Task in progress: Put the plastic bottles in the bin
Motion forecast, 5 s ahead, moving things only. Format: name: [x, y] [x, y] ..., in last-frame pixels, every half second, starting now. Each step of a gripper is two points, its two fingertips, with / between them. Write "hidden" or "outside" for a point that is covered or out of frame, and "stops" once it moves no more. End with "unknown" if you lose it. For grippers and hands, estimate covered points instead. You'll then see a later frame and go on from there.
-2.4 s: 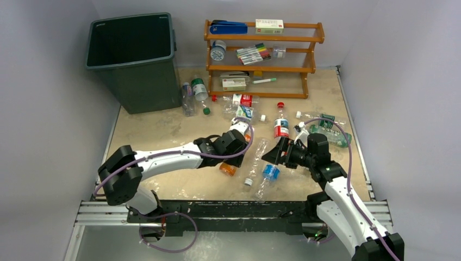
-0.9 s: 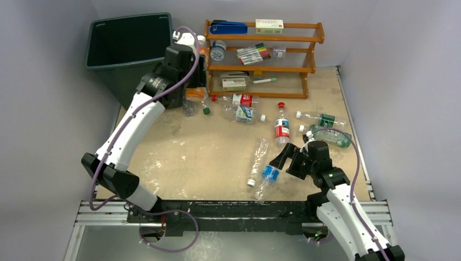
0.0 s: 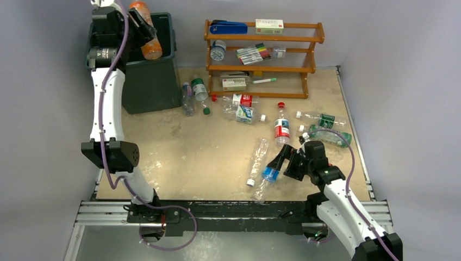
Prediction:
orange-label bottle: [145, 31] [139, 25] [157, 65] hidden hidden hidden hidden hidden hidden hidden hidden
blue-label bottle: [269, 178] [269, 178] [269, 178] [268, 177] [268, 176] [268, 174] [271, 168] [269, 157] [265, 147] [261, 137] [258, 134]
robot's left gripper: [143, 37]/[154, 30] [137, 33]/[147, 23] [126, 40]/[139, 26] [132, 52]/[145, 38] [163, 76]/[179, 66] [162, 97]/[179, 88] [162, 116]/[179, 107] [172, 132]/[188, 124] [186, 140]/[201, 133] [209, 142]/[224, 140] [231, 142]/[249, 143]
robot's right gripper: [268, 165]/[283, 172] [267, 165]/[282, 172] [267, 166]/[282, 173] [267, 167]/[277, 172] [269, 165]/[276, 168] [270, 162]/[277, 165] [273, 155]/[280, 159] [271, 145]/[279, 149] [266, 134]/[274, 136] [262, 121]/[269, 122] [258, 122]/[264, 122]

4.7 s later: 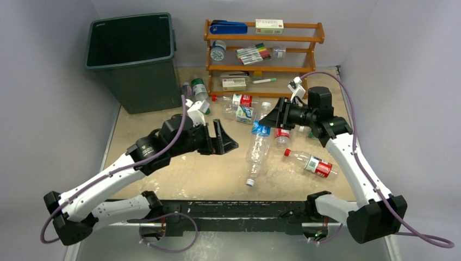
blue-label bottle: [260, 134] [258, 135] [256, 136] [255, 136] [254, 136] [242, 122] [224, 125] [206, 132] [198, 133] stops
robot's left gripper: [221, 143]/[237, 144] [234, 145]/[253, 148] [246, 150]/[265, 154] [251, 149]/[265, 152] [250, 148]/[264, 151] [233, 132]/[247, 133] [213, 100]/[227, 98] [203, 85]/[218, 81] [191, 124]/[208, 119] [195, 135]/[210, 124] [195, 137]/[207, 122]
robot's right gripper: [260, 122]/[267, 123] [257, 121]/[263, 122] [256, 124]/[261, 125] [256, 126]/[261, 127] [254, 127]/[263, 128] [261, 129]/[271, 128] [263, 141]/[273, 141] [263, 149]/[274, 150] [261, 150]/[272, 152] [262, 153]/[272, 155] [262, 156]/[272, 158]

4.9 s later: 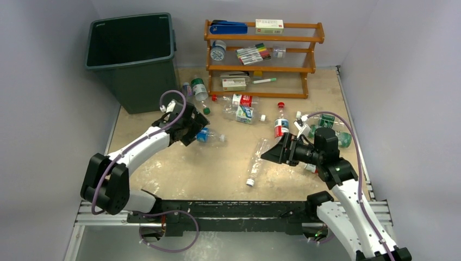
blue-label bottle: [198, 133] [198, 133] [197, 133] [192, 119] [189, 86] [165, 43] [129, 28] hidden hidden hidden hidden
robot's left gripper: [195, 137]/[208, 123] [196, 139]/[207, 123] [197, 139]/[205, 128] [189, 124]/[198, 115] [185, 90]/[196, 81] [160, 46]/[171, 34] [120, 31]/[127, 17] [120, 44]/[134, 29] [152, 57]/[167, 44] [187, 99]/[204, 92] [182, 118]/[200, 113]
robot's right gripper: [262, 155]/[272, 157] [262, 157]/[272, 159] [262, 160]/[273, 162] [262, 160]/[272, 162] [262, 160]/[272, 162] [263, 164]/[274, 167] [264, 164]/[276, 167] [263, 158]/[276, 163] [260, 149]/[274, 157] [250, 152]/[266, 160] [242, 151]/[254, 155]

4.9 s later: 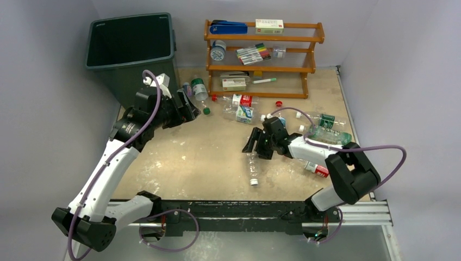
clear unlabeled bottle with white cap: [253, 160] [244, 141] [233, 120] [224, 115] [213, 116] [203, 120] [201, 120] [200, 122] [199, 115] [199, 98] [181, 71]
robot's left gripper: [181, 117]/[200, 111] [187, 128]/[203, 123] [189, 127]/[203, 121] [193, 128]/[205, 121] [196, 124]/[207, 117] [197, 125]/[208, 118] [199, 123]/[205, 119] [197, 125]/[204, 121] [195, 119]/[203, 115] [196, 104]/[204, 100] [191, 78]/[202, 75]
robot's right gripper: [243, 151]/[255, 155] [236, 133]/[247, 135] [224, 113]/[234, 114] [215, 109]/[223, 110] [205, 108]/[211, 110] [195, 113]/[201, 115] [193, 113]/[199, 115] [192, 114]/[202, 118] [226, 106]/[239, 110] [257, 116]/[277, 119] [264, 128]/[285, 130]

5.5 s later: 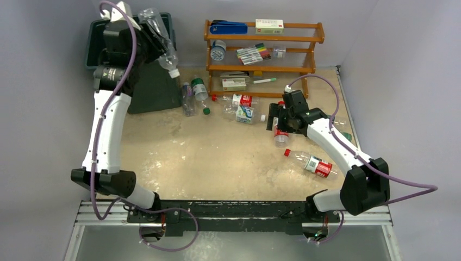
clear unlabeled bottle with white cap: [160, 41] [136, 28] [132, 37] [144, 62] stops
red-label bottle with red cap: [282, 125] [282, 125] [282, 125] [282, 125] [282, 125] [281, 125] [280, 118] [272, 111] [248, 116] [235, 123] [231, 126]
robot's left gripper: [157, 47]/[168, 41] [130, 28]/[137, 19] [119, 34]/[128, 18] [124, 44]/[133, 27] [157, 76]/[169, 63] [169, 115]/[183, 105] [174, 126]/[188, 117] [185, 124]/[196, 115] [211, 126]/[223, 119] [224, 128]/[238, 122] [229, 126]/[239, 122]
robot's right gripper: [269, 127]/[289, 130] [271, 130]/[291, 132] [270, 131]/[290, 134] [271, 134]/[291, 137] [270, 138]/[289, 142] [271, 139]/[285, 142] [271, 136]/[284, 139] [267, 132]/[279, 132] [251, 140]/[258, 137] [240, 149]/[246, 145] [237, 152]/[243, 148]

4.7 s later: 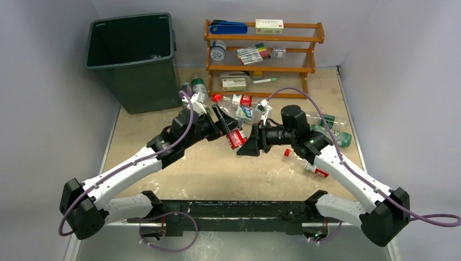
red-label bottle with red cap: [231, 126] [231, 126] [213, 101] [192, 72] [155, 42] [132, 35] [124, 39] [129, 59] [132, 67] [132, 69] [132, 71]
robot's left gripper: [226, 128]/[240, 122] [229, 126]/[238, 121] [220, 108]/[232, 104] [191, 71]/[204, 65] [153, 42]/[163, 33] [127, 33]/[132, 22] [120, 44]/[125, 30] [115, 46]/[122, 29] [107, 49]/[116, 31] [147, 92]/[161, 78] [148, 117]/[163, 104]
robot's right gripper: [238, 152]/[243, 148] [236, 152]/[244, 147] [240, 151]/[254, 147] [252, 147]/[272, 147] [265, 152]/[285, 159] [273, 153]/[291, 166] [272, 147]/[289, 161] [261, 116]/[278, 125] [255, 105]/[272, 109] [249, 99]/[266, 99] [246, 114]/[261, 112]

